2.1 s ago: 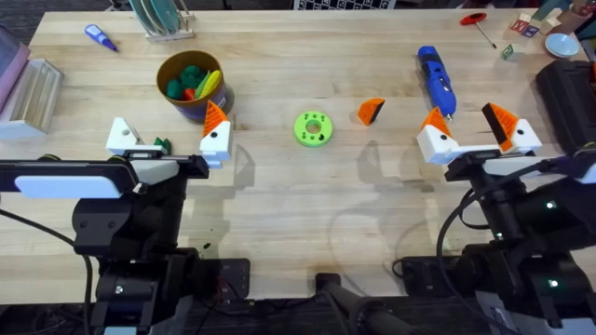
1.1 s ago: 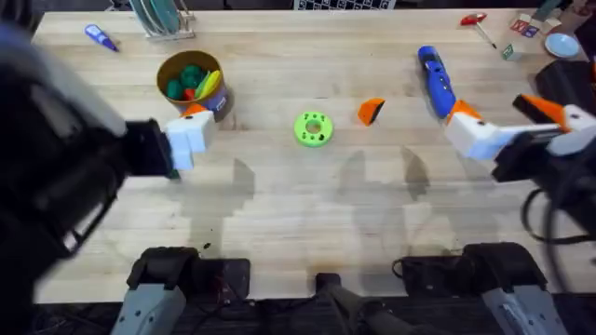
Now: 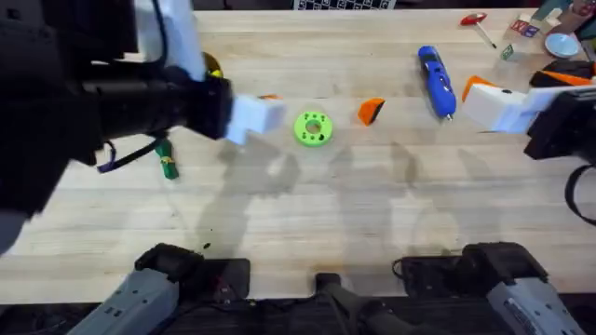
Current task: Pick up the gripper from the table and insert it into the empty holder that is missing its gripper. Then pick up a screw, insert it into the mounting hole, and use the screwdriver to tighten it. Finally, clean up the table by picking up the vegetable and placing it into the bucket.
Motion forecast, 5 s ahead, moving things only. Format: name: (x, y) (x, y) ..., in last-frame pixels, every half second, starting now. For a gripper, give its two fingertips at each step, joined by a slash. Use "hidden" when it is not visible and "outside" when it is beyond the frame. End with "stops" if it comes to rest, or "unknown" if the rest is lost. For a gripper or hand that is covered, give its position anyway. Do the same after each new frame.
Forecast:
left gripper: (212, 63)/(277, 96) (222, 55)/(299, 100) (232, 47)/(320, 103) (241, 38)/(342, 107) (237, 69)/(328, 127) (232, 99)/(315, 146) (230, 117)/(307, 158) (232, 118)/(308, 160) (238, 122)/(312, 166) (245, 126)/(316, 173) (246, 126)/(317, 174)
right gripper: (472, 76)/(534, 76) (472, 76)/(534, 76) (472, 76)/(534, 76) (472, 76)/(534, 76) (472, 76)/(534, 76) (472, 76)/(534, 76) (472, 76)/(534, 76) (472, 76)/(534, 76) (471, 78)/(532, 78) (451, 80)/(507, 75) (396, 98)/(435, 82)

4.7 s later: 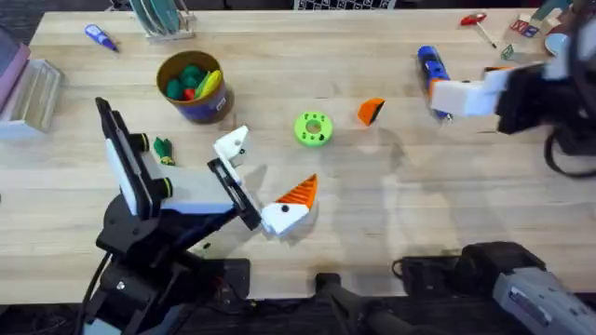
orange gripper finger: (371, 111) (371, 111) (371, 111) (371, 111) (369, 112) (343, 123) (317, 134) (291, 145) (278, 148) (269, 149) (266, 145)
right gripper: (432, 80)/(484, 70) (372, 111)/(402, 89) (367, 123)/(386, 100) (368, 120)/(383, 102) (372, 113)/(378, 105) (345, 121)/(351, 118) (319, 129)/(323, 132) (293, 137)/(296, 145) (283, 139)/(286, 146) (276, 138)/(278, 145) (273, 134)/(276, 142)

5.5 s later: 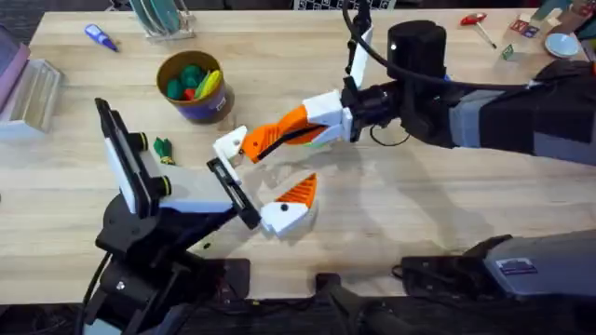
orange gripper finger: (262, 142) (252, 143) (246, 143) (245, 142) (248, 142) (252, 144) (253, 144) (252, 144) stops
right gripper: (271, 130)/(274, 138) (257, 130)/(260, 138) (250, 128)/(253, 138) (248, 128)/(252, 138) (247, 126)/(257, 137) (247, 123)/(266, 136) (253, 121)/(272, 138) (258, 122)/(272, 138) (259, 124)/(268, 136) stops

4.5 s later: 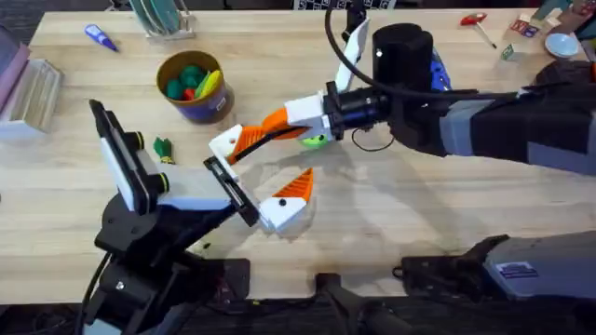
left gripper: (240, 125)/(312, 167) (241, 125)/(312, 167) (241, 125)/(313, 167) (279, 133)/(316, 172) stops
right gripper: (261, 127)/(264, 135) (260, 126)/(264, 135) (259, 126)/(264, 134) (256, 124)/(272, 133) (285, 80)/(301, 97) (307, 81)/(321, 88) (311, 115)/(323, 111) (313, 136)/(324, 129) (316, 140)/(325, 133) stops

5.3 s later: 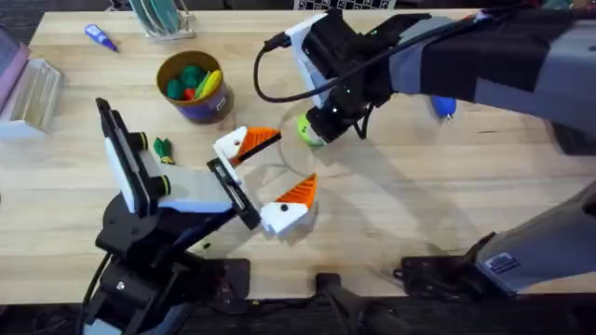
small black screw: hidden hidden (321, 100) hidden hidden hidden hidden hidden hidden hidden (237, 142)
right gripper: (322, 139)/(326, 135) (321, 129)/(325, 126) (320, 100)/(324, 97) (282, 114)/(286, 111) (243, 129)/(248, 126) (240, 135)/(245, 131) (237, 140)/(242, 136) (234, 146)/(240, 140) (230, 151)/(242, 135) (241, 151)/(257, 125) (308, 140)/(341, 102)

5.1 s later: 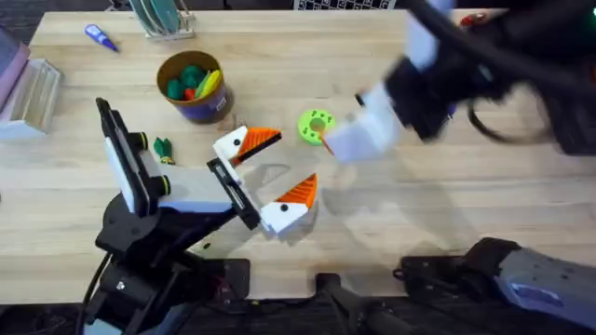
orange gripper finger: (254, 144) (263, 153) (273, 162) (275, 165) (277, 168) (279, 170) stops
small black screw: (237, 142) (245, 152) (253, 164) (255, 166) (257, 169) (258, 171) stops
left gripper: (280, 133)/(316, 172) (288, 142)/(306, 162) (297, 152)/(299, 154) (300, 156)/(301, 158) (303, 160)/(304, 162) (306, 163)/(306, 165) stops
right gripper: (321, 138)/(358, 97) (366, 210)/(384, 165) (373, 226)/(387, 178) (390, 173)/(408, 142) (414, 118)/(431, 103) (416, 80)/(441, 71) (420, 63)/(449, 55) (414, 70)/(446, 61) (413, 74)/(444, 65) (415, 74)/(441, 65) (418, 73)/(438, 65)

